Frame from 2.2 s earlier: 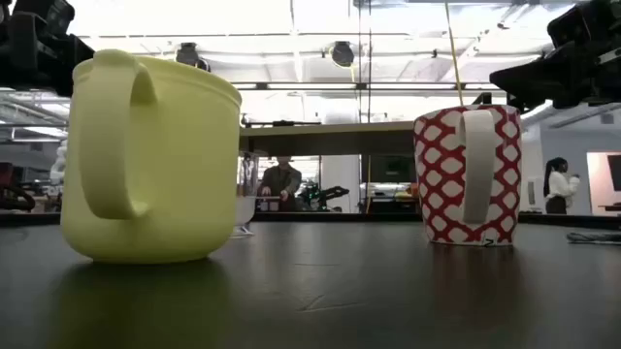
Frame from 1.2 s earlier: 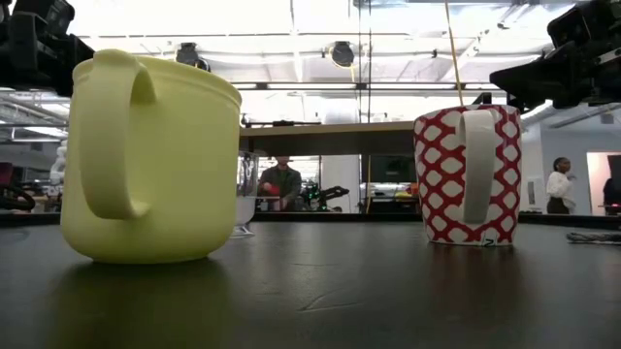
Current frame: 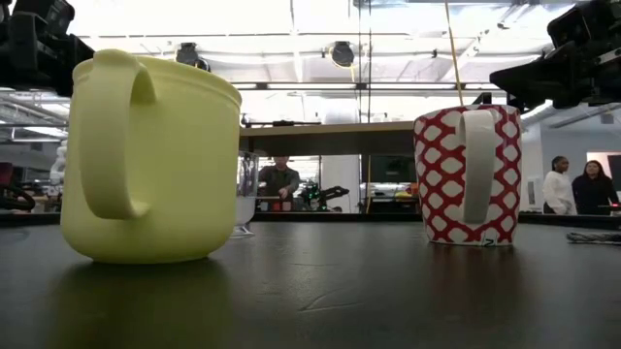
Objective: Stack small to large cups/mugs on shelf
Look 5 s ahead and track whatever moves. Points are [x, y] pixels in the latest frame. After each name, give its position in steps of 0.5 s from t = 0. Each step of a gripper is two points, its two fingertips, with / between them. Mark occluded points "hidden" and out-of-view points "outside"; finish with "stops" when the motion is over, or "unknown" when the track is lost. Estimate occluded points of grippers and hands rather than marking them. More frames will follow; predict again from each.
left gripper: [118, 70]/[122, 72] [118, 70]/[122, 72] [118, 70]/[122, 72] [118, 70]/[122, 72] [118, 70]/[122, 72] [127, 64]/[130, 66] [143, 48]/[145, 51] [152, 37]/[154, 40] [161, 27]/[163, 30] [184, 29]/[181, 35] [211, 29]/[199, 44]

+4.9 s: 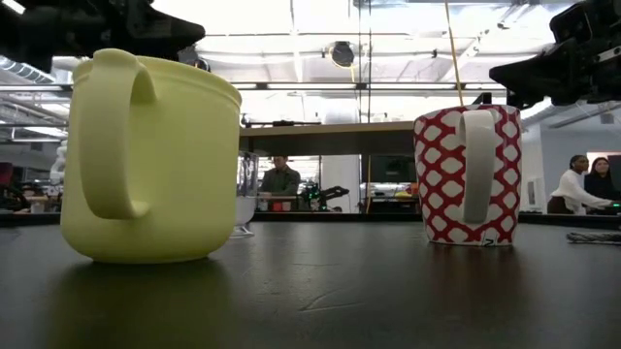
left gripper: [203, 31]/[196, 39] [244, 21]/[213, 64] [273, 38]/[234, 79] [249, 52]/[233, 73] [208, 80]/[238, 84] [201, 110]/[244, 120] [189, 125]/[242, 129] [189, 127]/[242, 131] [199, 143]/[250, 147] [199, 150]/[250, 152] [202, 161]/[249, 159]

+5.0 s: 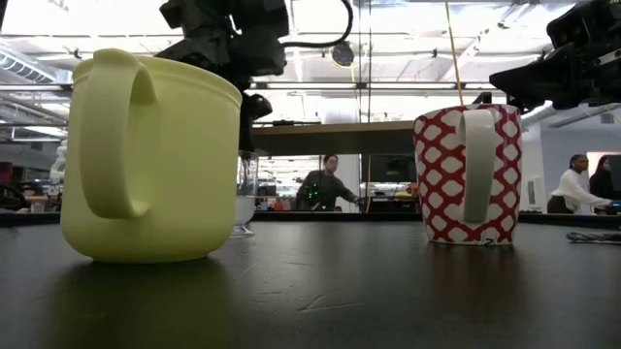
small clear glass mug: [236, 194] [236, 194] [236, 194] [238, 183] [239, 140] [225, 133] [207, 117] [190, 101] [187, 80] [193, 56] [199, 38]
left gripper: [202, 161]/[249, 159] [211, 169]/[247, 167] [219, 176]/[244, 175] [224, 167]/[245, 165] [223, 127]/[244, 125] [209, 119]/[231, 117] [194, 103]/[215, 101] [179, 87]/[199, 86] [177, 69]/[189, 70] [184, 49]/[184, 54] [190, 36]/[180, 43]

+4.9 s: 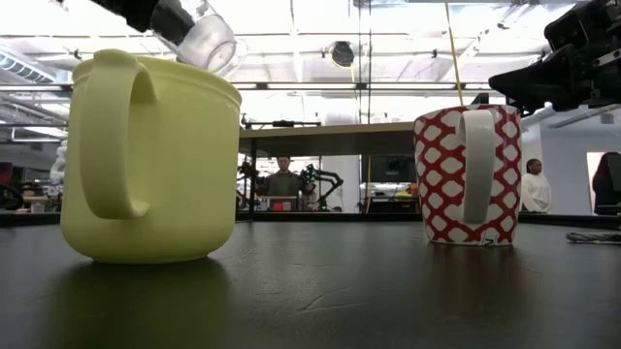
small clear glass mug: [198, 36] [201, 44] [204, 49] [214, 39] [235, 20] [253, 15] [267, 24] [267, 24] [275, 36] [276, 48] [264, 70]
left gripper: [189, 34]/[180, 41] [192, 45]/[181, 50] [194, 51]/[183, 56] [206, 40]/[191, 47] [230, 18]/[210, 27] [247, 11]/[229, 19] [263, 25]/[245, 27] [262, 26]/[245, 27] [273, 35]/[257, 35] [274, 46]/[259, 45] [265, 66]/[249, 62]

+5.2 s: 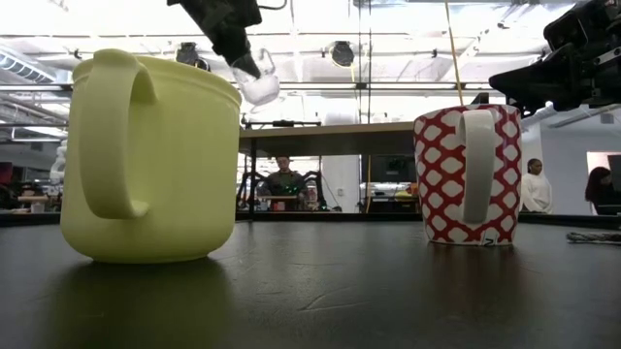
small clear glass mug: [256, 80] [256, 90] [255, 99] [255, 107] stops
left gripper: [259, 77]/[243, 71] [260, 85]/[242, 79] [261, 93]/[242, 87] [262, 100]/[241, 93] [262, 101]/[240, 95] [262, 102]/[239, 96] [264, 103]/[236, 95] [265, 98]/[235, 89] [267, 85]/[239, 76] outside outside

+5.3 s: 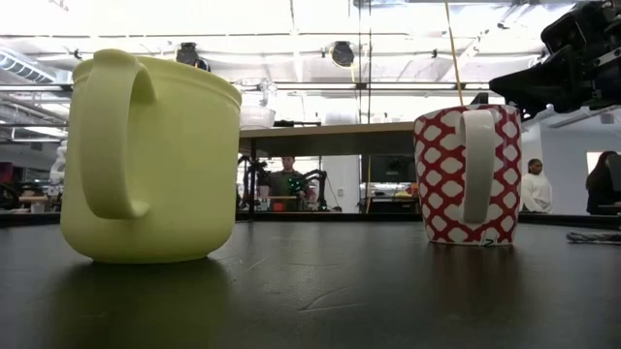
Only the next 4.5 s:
left gripper: outside [215, 0]/[186, 31] [199, 33]/[177, 62] [159, 67]/[140, 92] [147, 79]/[125, 105] [149, 65]/[121, 108] [154, 53]/[126, 102] [178, 44]/[136, 85] [204, 39]/[155, 31] [198, 27]/[155, 0]

